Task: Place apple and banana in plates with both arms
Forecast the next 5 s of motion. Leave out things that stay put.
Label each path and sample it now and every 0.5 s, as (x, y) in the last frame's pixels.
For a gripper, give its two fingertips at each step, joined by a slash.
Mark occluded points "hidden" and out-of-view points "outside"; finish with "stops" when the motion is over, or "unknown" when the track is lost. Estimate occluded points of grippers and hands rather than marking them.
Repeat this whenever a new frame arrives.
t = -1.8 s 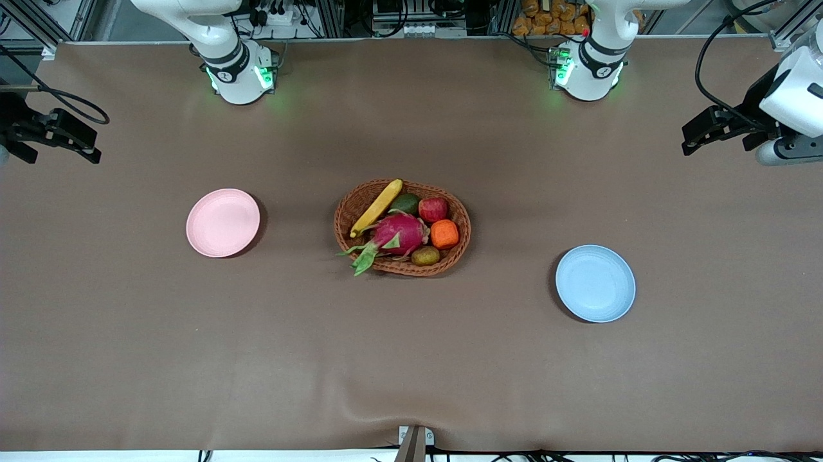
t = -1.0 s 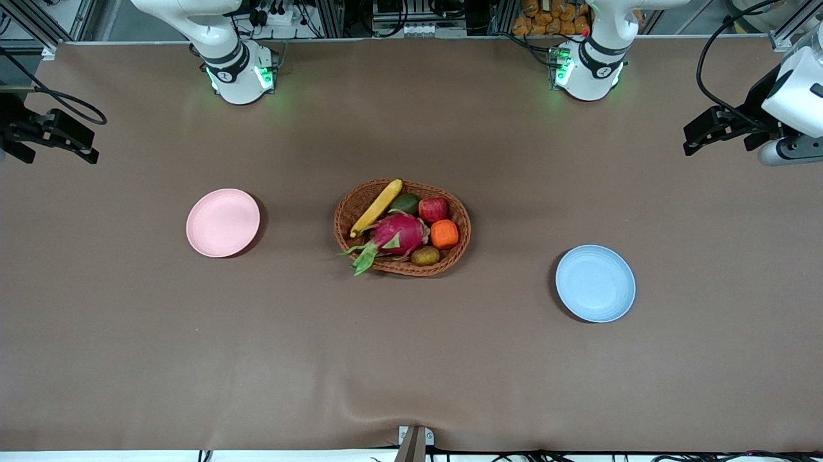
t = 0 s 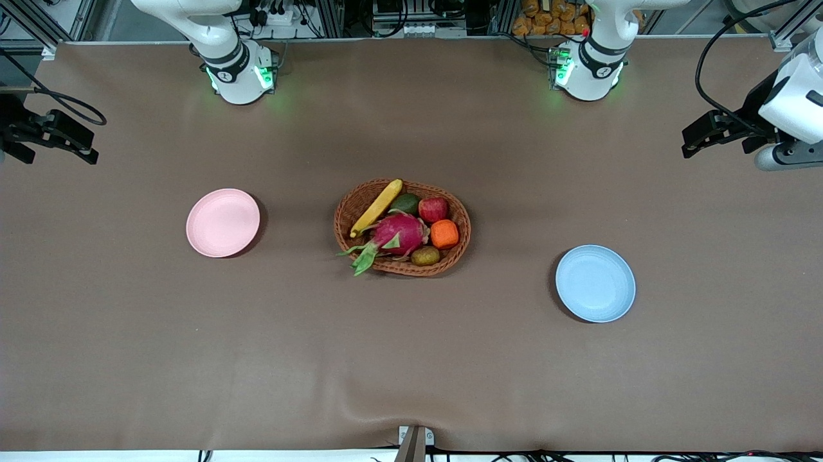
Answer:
robot's left gripper: (686, 154)/(741, 149) (668, 161)/(721, 157) (637, 171)/(688, 170) (595, 189)/(643, 189) (537, 202)/(582, 201) (477, 208)/(517, 202) (444, 206)/(481, 198) (424, 210)/(460, 202) (420, 215)/(454, 208) (416, 211)/(450, 205) (417, 209)/(449, 203)

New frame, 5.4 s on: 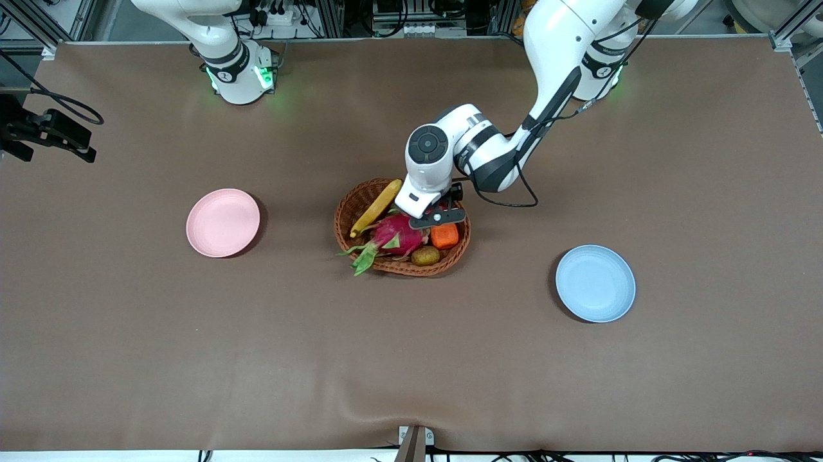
red apple: hidden hidden hidden hidden hidden hidden hidden (548, 240) (568, 243) (595, 248) (594, 261)
robot's left gripper: (418, 208)/(447, 202) (417, 210)/(446, 205) (418, 212)/(443, 207) (418, 212)/(443, 208) (421, 212)/(446, 207) (428, 213)/(454, 207) (463, 221)/(491, 212) (519, 240)/(547, 230) (578, 253)/(606, 244) (585, 256)/(611, 246) (581, 270)/(605, 260)
robot's right gripper: (33, 156)/(92, 157) (32, 156)/(91, 157) (32, 156)/(90, 157) (31, 156)/(89, 157) (31, 156)/(89, 157) (31, 156)/(90, 157) (39, 162)/(96, 163) (91, 192)/(143, 186) (191, 205)/(231, 210) (262, 215)/(294, 230) (315, 222)/(338, 234)

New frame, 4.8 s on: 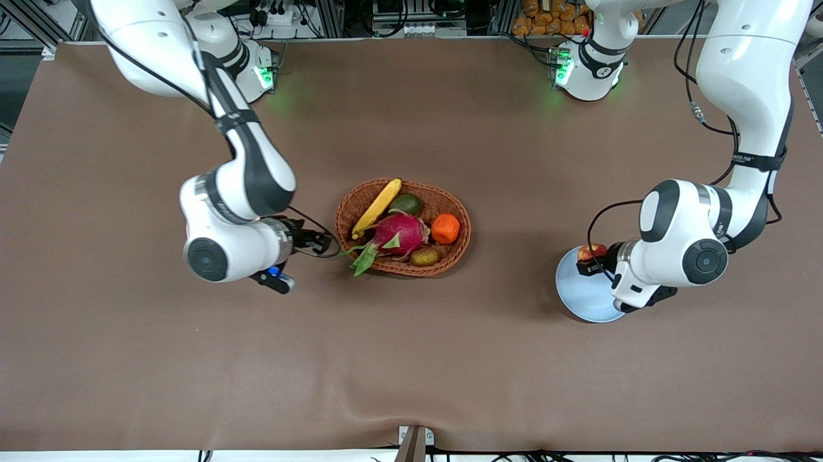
red apple: (593, 255) (597, 270) (598, 273) (607, 287) (614, 298) stops
yellow banana: (377, 207) (377, 207) (377, 207) (377, 207) (377, 206) (374, 202) (354, 195) (304, 203) (254, 210) (219, 215) (223, 212)
robot's left gripper: (582, 264)/(607, 254) (588, 279)/(612, 270) (588, 281)/(612, 272) (589, 287)/(621, 274) (603, 285)/(639, 273) (626, 276)/(666, 264) (654, 239)/(701, 227) (662, 202)/(715, 193) (669, 192)/(722, 184) (680, 175)/(734, 168) (677, 176)/(730, 169)
robot's right gripper: (304, 220)/(327, 231) (324, 225)/(345, 236) (337, 227)/(355, 238) (343, 226)/(361, 236) (349, 229)/(357, 233) (350, 229)/(355, 232) (335, 216)/(340, 218) (248, 240)/(253, 241) (184, 255)/(189, 254) (204, 245)/(209, 244) (206, 242)/(211, 242)

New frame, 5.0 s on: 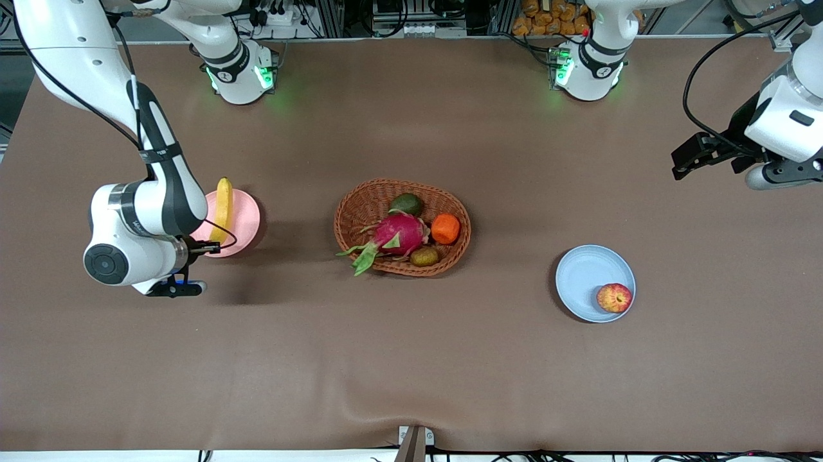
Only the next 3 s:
robot's left gripper: (677, 176)/(731, 169) (676, 177)/(729, 170) (676, 177)/(730, 170) (666, 167)/(718, 162) (670, 162)/(723, 156) stops
robot's right gripper: (206, 242)/(211, 242) (197, 243)/(218, 243) (148, 254)/(189, 254) (79, 227)/(131, 227) (37, 153)/(96, 154) (48, 137)/(105, 137) (42, 143)/(100, 141)

